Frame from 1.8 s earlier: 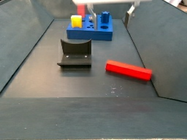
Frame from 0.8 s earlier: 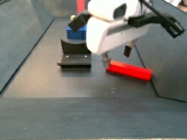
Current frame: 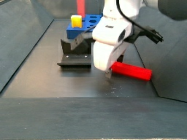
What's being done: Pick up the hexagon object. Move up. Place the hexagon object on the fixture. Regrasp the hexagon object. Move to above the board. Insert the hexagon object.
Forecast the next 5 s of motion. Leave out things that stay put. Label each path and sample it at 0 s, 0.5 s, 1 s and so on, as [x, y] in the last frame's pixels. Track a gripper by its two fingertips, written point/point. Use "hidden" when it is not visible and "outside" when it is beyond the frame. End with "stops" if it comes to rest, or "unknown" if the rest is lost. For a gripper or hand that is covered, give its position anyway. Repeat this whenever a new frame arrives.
red hexagonal peg: [129, 70] [129, 73] [131, 72] [130, 70] [132, 64] [134, 56] [138, 42] [143, 28] [125, 22] [108, 18] [96, 18]
gripper: [109, 75]/[119, 63] [112, 74]/[116, 68] [114, 74]/[118, 68] [113, 72]/[116, 67] [114, 65]/[118, 60] [115, 57]/[119, 52] [117, 45]/[121, 40] [119, 31]/[124, 26] [106, 21]/[114, 18] [94, 17]/[103, 16] [84, 16]/[94, 16]

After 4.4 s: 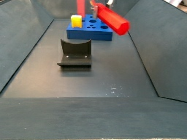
red hexagonal peg: [110, 18] [99, 18] [87, 18] [76, 18] [77, 21] [77, 24] [77, 30] [77, 41] [77, 43] stops
gripper: [96, 18]/[105, 16] [86, 16]/[95, 16] [76, 12]/[87, 13] [71, 10]/[81, 11] [71, 9]/[82, 9] [72, 7]/[82, 7] [72, 19]/[82, 19] [73, 31]/[82, 32] [66, 29]/[87, 30] [63, 15]/[86, 16] outside

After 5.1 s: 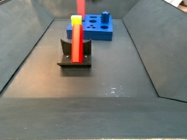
red hexagonal peg: [77, 43] [77, 43] [77, 43] [77, 43] [77, 43] [77, 43] [77, 43] [77, 43] [77, 43] [77, 43] [76, 37]
gripper: outside outside outside outside outside outside outside [62, 5]/[87, 2] [64, 21]/[87, 19] [65, 32]/[86, 31] [71, 30]/[81, 29]

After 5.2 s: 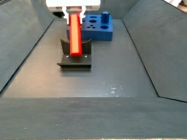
red hexagonal peg: [75, 34] [75, 19] [75, 6] [76, 0] [76, 0] hidden hidden hidden hidden [104, 0] [109, 5]
gripper: [71, 24]/[81, 24] [70, 11]/[81, 11] outside outside outside outside outside outside outside outside outside

